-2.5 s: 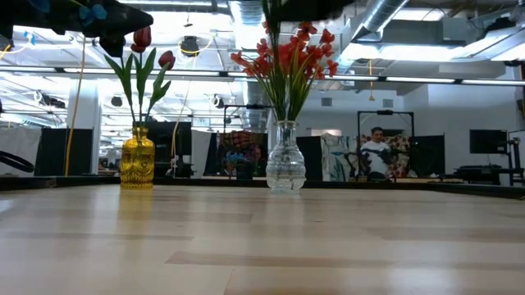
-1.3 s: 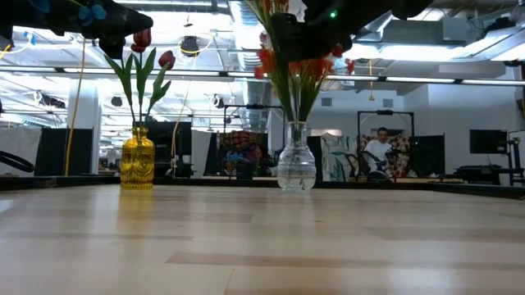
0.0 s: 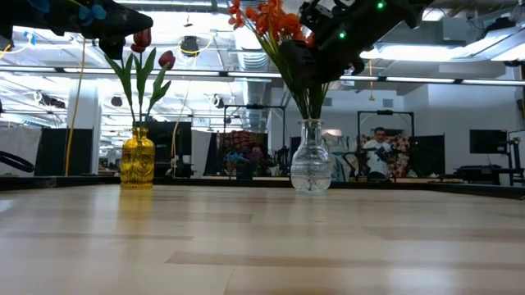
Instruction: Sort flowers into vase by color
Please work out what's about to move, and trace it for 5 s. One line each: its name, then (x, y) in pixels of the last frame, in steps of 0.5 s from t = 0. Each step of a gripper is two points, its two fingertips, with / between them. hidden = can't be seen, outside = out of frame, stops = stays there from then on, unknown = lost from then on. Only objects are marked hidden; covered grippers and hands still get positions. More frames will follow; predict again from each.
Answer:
robot's left gripper: (153, 23)/(153, 23) (153, 23)/(153, 23) (153, 23)/(153, 23) (153, 24)/(153, 24) (152, 24)/(152, 24) (146, 33)/(146, 33) (146, 48)/(146, 48) (152, 64)/(152, 64) (136, 67)/(136, 67) (135, 69)/(135, 69) (136, 62)/(136, 62)
robot's right gripper: (293, 89)/(295, 89) (293, 90)/(296, 90) (288, 89)/(300, 88) (300, 76)/(312, 75) (325, 59)/(333, 62) (385, 59)/(386, 61) (380, 88)/(380, 90) (383, 104)/(383, 104) (394, 107)/(393, 108) (403, 104)/(403, 105) (410, 85)/(409, 85)

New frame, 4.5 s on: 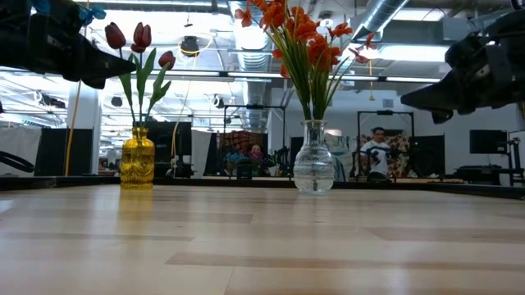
robot's right gripper: (403, 104)/(403, 105) (410, 85)/(409, 85) (405, 87)/(405, 88) stops

